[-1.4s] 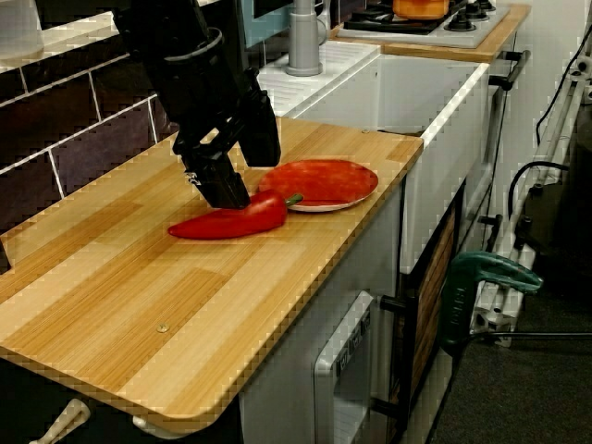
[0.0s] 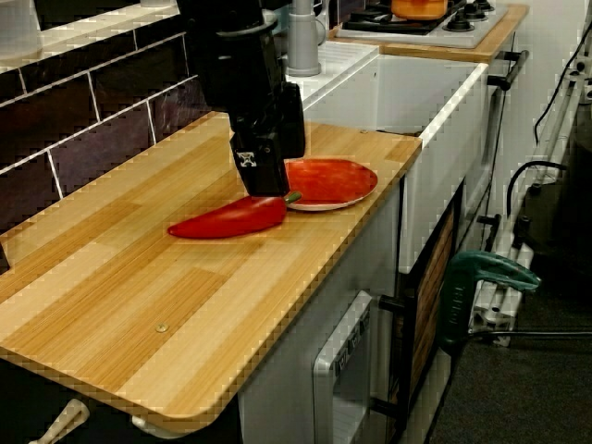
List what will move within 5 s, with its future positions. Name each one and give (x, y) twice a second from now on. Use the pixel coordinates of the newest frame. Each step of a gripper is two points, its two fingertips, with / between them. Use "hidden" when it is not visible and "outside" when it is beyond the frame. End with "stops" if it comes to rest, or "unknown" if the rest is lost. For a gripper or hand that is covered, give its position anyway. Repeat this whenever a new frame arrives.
red chili pepper: (239, 216) (240, 217) (242, 217) (250, 209) (283, 165) (317, 122) (332, 120) (323, 169) (321, 172) (318, 175) (315, 178)
black robot gripper: (270, 194)/(290, 155) (265, 214)/(274, 171) (260, 233)/(258, 187) (260, 240)/(250, 193) (279, 193)/(276, 157) (298, 146)/(302, 121) (306, 141)/(316, 121) (290, 185)/(306, 164) (246, 182)/(271, 150) (203, 179)/(236, 136) (159, 176)/(202, 122)

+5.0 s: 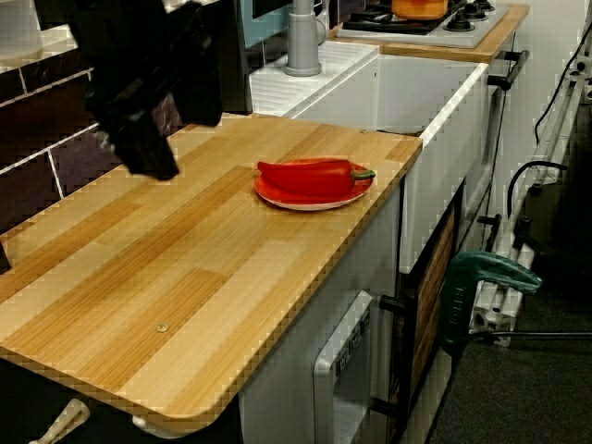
red chili pepper: (315, 178) (315, 178) (315, 178) (316, 179) (317, 180) (317, 180) (312, 172) (276, 172) (220, 176) (233, 220) (243, 244)
black robot gripper: (159, 176)/(202, 122) (215, 152)/(259, 110) (272, 128)/(316, 98) (299, 139)/(340, 113) (306, 173)/(343, 145) (312, 199)/(343, 171) (307, 194)/(333, 171) (267, 198)/(294, 175) (204, 207)/(237, 182) (216, 244)/(250, 206) (213, 259)/(249, 214)

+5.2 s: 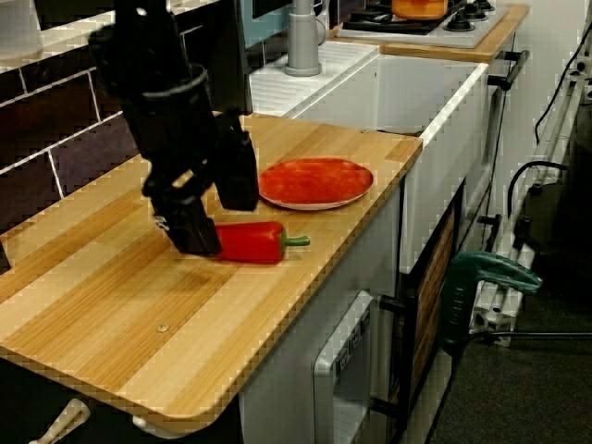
red chili pepper: (245, 242) (245, 242) (245, 242) (250, 238) (257, 232) (286, 188) (315, 143) (320, 167) (323, 181) stops
black robot gripper: (204, 252)/(240, 207) (219, 248)/(254, 205) (234, 245)/(267, 202) (249, 252)/(280, 214) (263, 266)/(291, 237) (285, 219)/(317, 191) (308, 171)/(343, 146) (313, 187)/(351, 161) (315, 195)/(356, 168) (313, 189)/(357, 165) (311, 184)/(357, 162)

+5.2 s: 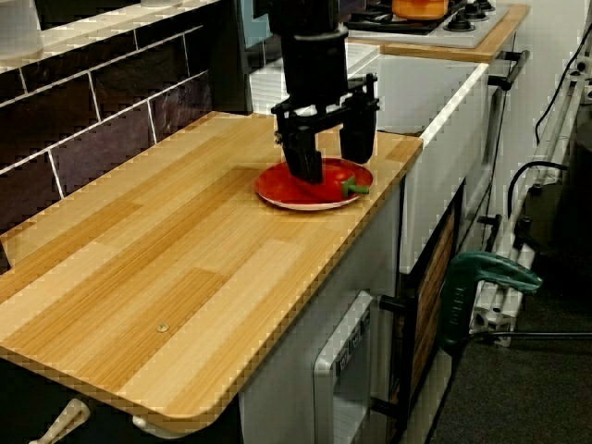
red chili pepper: (324, 181) (317, 163) (311, 145) (292, 132) (251, 152) (255, 195) (260, 238) (260, 238) (260, 239) (260, 240) (266, 236)
black robot gripper: (310, 181)/(357, 161) (305, 173)/(347, 151) (299, 165)/(337, 142) (280, 161)/(314, 136) (231, 184)/(270, 154) (225, 223)/(266, 186) (218, 263)/(263, 218) (204, 239)/(253, 194) (190, 216)/(244, 171) (222, 219)/(278, 178) (237, 234)/(292, 197)

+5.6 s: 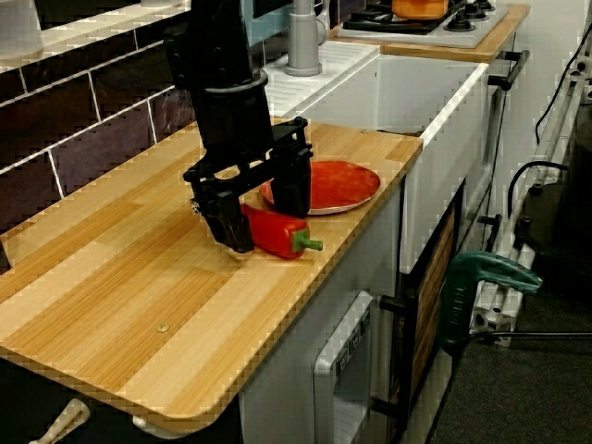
red chili pepper: (276, 231) (265, 217) (254, 203) (261, 175) (281, 138) (279, 128) (264, 137) (259, 145) (262, 154) (264, 158) (265, 163)
black robot gripper: (240, 250)/(293, 216) (235, 236)/(281, 205) (230, 223)/(269, 194) (239, 192)/(274, 167) (257, 151)/(292, 129) (256, 137)/(293, 122) (241, 142)/(283, 134) (235, 149)/(278, 145) (234, 157)/(277, 154) (231, 151)/(281, 148) (228, 145)/(285, 141)

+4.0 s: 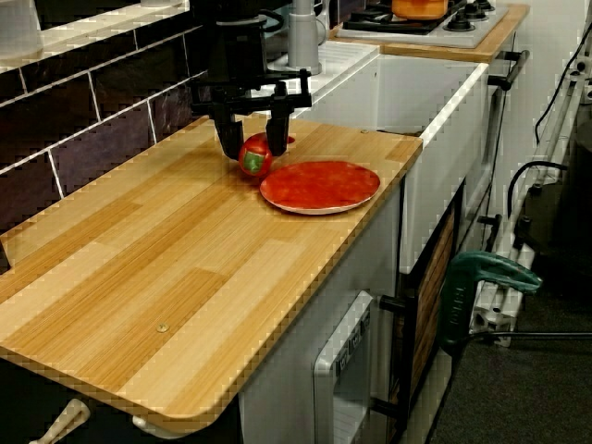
red chili pepper: (262, 154) (264, 158) (265, 163) (267, 167) (267, 168) (266, 168) (256, 164) (247, 161) (272, 161) (305, 163) (325, 164)
red plate: (320, 188) (323, 188) (326, 188) (330, 188) (330, 188) (331, 187) (333, 186) stops
black robot gripper: (234, 157)/(277, 154) (231, 151)/(281, 148) (228, 145)/(285, 141) (225, 138)/(290, 135) (225, 154)/(289, 150) (225, 172)/(286, 167) (223, 171)/(277, 166) (221, 170)/(268, 165) (248, 174)/(291, 164) (282, 178)/(322, 163) (302, 180)/(340, 162)

